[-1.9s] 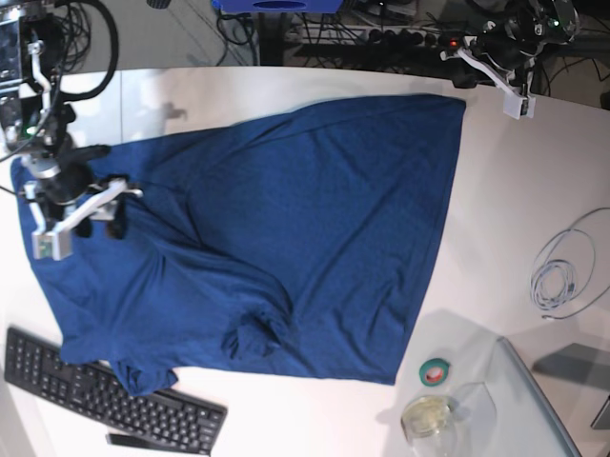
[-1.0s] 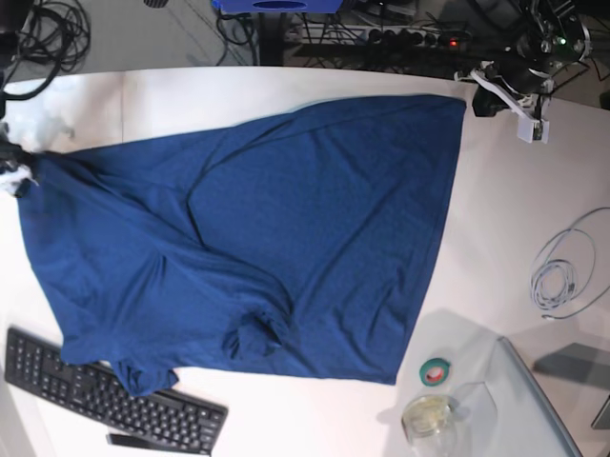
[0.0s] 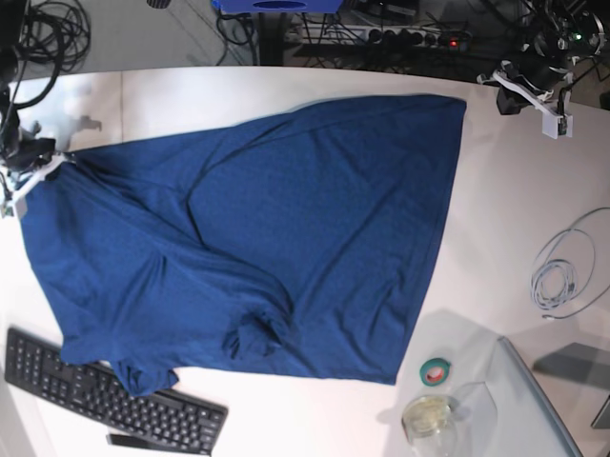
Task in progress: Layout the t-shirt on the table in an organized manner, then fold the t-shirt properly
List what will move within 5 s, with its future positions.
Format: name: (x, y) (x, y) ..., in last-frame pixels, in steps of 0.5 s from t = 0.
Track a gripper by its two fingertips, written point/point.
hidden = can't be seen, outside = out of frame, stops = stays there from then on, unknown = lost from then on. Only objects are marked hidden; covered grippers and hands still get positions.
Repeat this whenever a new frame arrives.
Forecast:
robot's right gripper: (53, 182)/(51, 181) (55, 174)/(51, 173) (62, 186)/(42, 183) (52, 181)/(52, 181) (58, 194)/(43, 191) (51, 185)/(50, 185) (51, 169)/(51, 169) (49, 153)/(49, 153) (58, 137)/(58, 137) (31, 140)/(31, 140) (42, 157)/(22, 149)

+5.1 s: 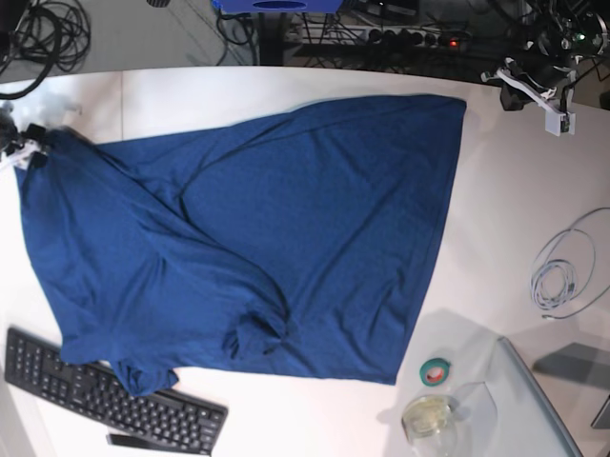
blue t-shirt: (250, 241) (245, 239) (240, 235) (239, 234) (239, 234) (241, 231) (242, 229) (243, 223) (244, 216) (244, 207) (244, 203)
robot's left gripper: (505, 106)/(505, 106) (505, 106)/(505, 106) (504, 107)/(503, 107) (496, 96)/(454, 97) (475, 89)/(438, 95) (464, 109)/(436, 116) (460, 113)/(459, 113) (483, 129)/(483, 129) (485, 116)/(484, 116) (486, 89)/(485, 89) (492, 106)/(491, 105)
robot's right gripper: (40, 167)/(20, 158) (12, 154)/(11, 154) (7, 136)/(7, 136) (10, 134)/(9, 134) (10, 134)/(9, 134) (10, 134)/(9, 134) (10, 135)/(9, 134) (4, 138)/(3, 137) (9, 121)/(8, 121) (13, 114)/(13, 114) (12, 122)/(11, 122)

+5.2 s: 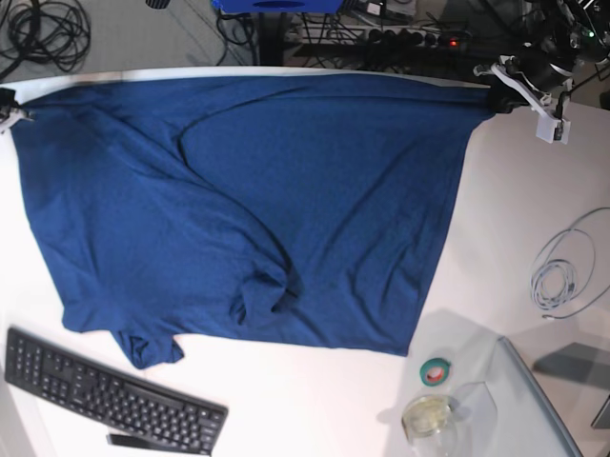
blue t-shirt: (244, 204) (243, 211) (243, 219) (243, 223) (243, 224) (241, 229) (239, 236) stops
robot's left gripper: (492, 108)/(491, 107) (491, 146)/(490, 146) (480, 153)/(479, 153) (477, 159)/(476, 159) (486, 177)/(485, 176) (471, 198)/(470, 198) (476, 205)/(475, 205) (478, 214)/(477, 214) (477, 215)/(475, 216) (513, 207)/(494, 210) (474, 130)/(474, 130)
robot's right gripper: (13, 127)/(12, 127) (16, 151)/(15, 151) (7, 156)/(6, 156) (16, 160)/(15, 159) (16, 172)/(15, 172) (19, 187)/(18, 187) (2, 190)/(1, 190) (2, 192)/(1, 192) (7, 197)/outside (19, 199)/(0, 196) (57, 165)/(56, 165)

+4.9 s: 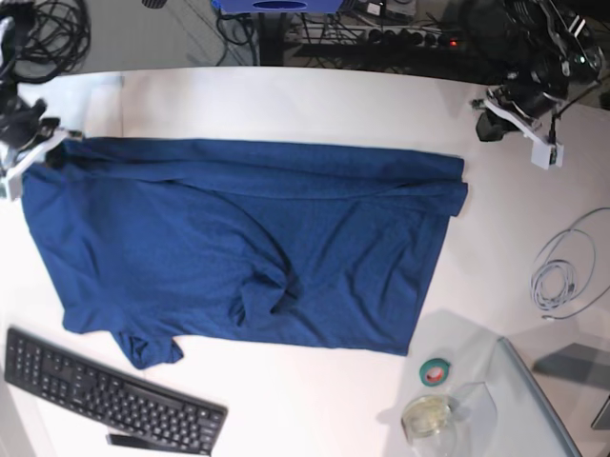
blue t-shirt: (239, 237) (239, 237) (239, 237) (239, 237) (239, 237) (239, 237) (239, 237) (239, 237) (239, 237) (243, 229) (246, 222)
robot's left gripper: (480, 135)/(480, 135) (476, 132)/(445, 145) (460, 162)/(441, 173) (448, 165)/(434, 176) (436, 163)/(436, 163) (440, 161)/(439, 161) (440, 161)/(439, 161) (440, 161)/(439, 161) (440, 161)/(439, 161) (444, 152)/(443, 152) (469, 200)/(468, 200)
robot's right gripper: (59, 169)/(59, 168) (59, 164)/(30, 155) (27, 159)/(1, 146) (26, 158)/(0, 145) (20, 145)/(2, 122) (37, 161)/(20, 135) (33, 157)/(21, 138) (27, 167)/(18, 148) (28, 156)/(25, 150) (14, 160)/(13, 159) outside

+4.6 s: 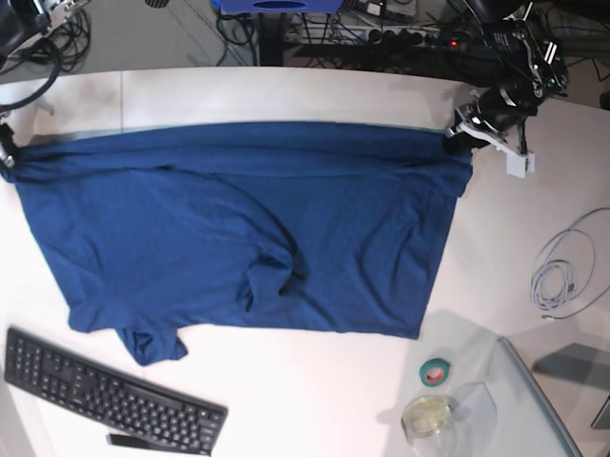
blue t-shirt: (245, 226) (246, 221) (247, 216) (248, 212) (248, 212) (248, 212) (248, 212) (248, 212) (241, 248) (249, 217) (249, 208)
robot's left gripper: (450, 153)/(449, 153) (469, 199)/(467, 199) (456, 145)/(455, 145) (457, 146)/(456, 146) (457, 149)/(456, 149) (457, 148)/(456, 149) (457, 149)/(456, 149) (457, 150)/(456, 151) (475, 210)/(473, 210) (477, 166)/(475, 166) (463, 132)/(462, 132)
robot's right gripper: (5, 168)/(4, 166) outside (13, 146)/(12, 144) (34, 134)/(26, 118) (48, 143)/(32, 120) (37, 150)/(26, 124) (41, 139)/(32, 122) (36, 129)/(36, 128) (7, 187)/(7, 186) (14, 156)/(13, 155) (28, 124)/(28, 122)

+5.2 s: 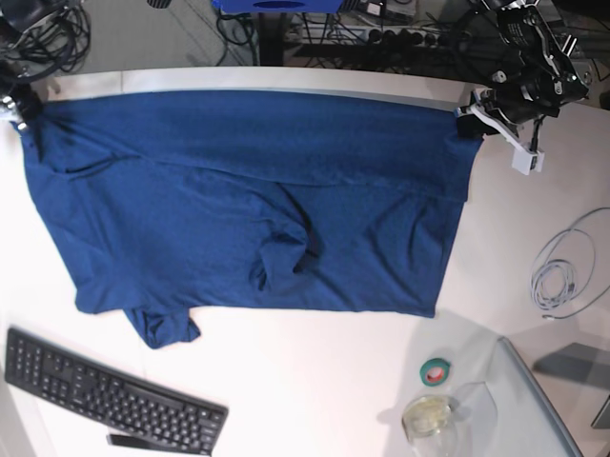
blue t-shirt: (249, 201) (250, 187) stops
robot's left gripper: (462, 131)/(461, 131) (465, 116)/(463, 116) (465, 113)/(464, 113) (470, 112)/(459, 113) (552, 109)/(526, 118) (552, 101)/(552, 101) (556, 97)/(556, 97) (556, 95)/(556, 95) (543, 100)/(543, 100) (541, 104)/(541, 104) (523, 125)/(523, 125)
robot's right gripper: (30, 117)/(30, 115) (27, 111)/(26, 110) (29, 107)/(28, 106) (32, 111)/(26, 97) outside (231, 275)/(192, 288) (318, 262)/(280, 280) (286, 270)/(278, 273) (325, 260)/(325, 261) (365, 229)/(365, 229) (369, 177)/(342, 195)

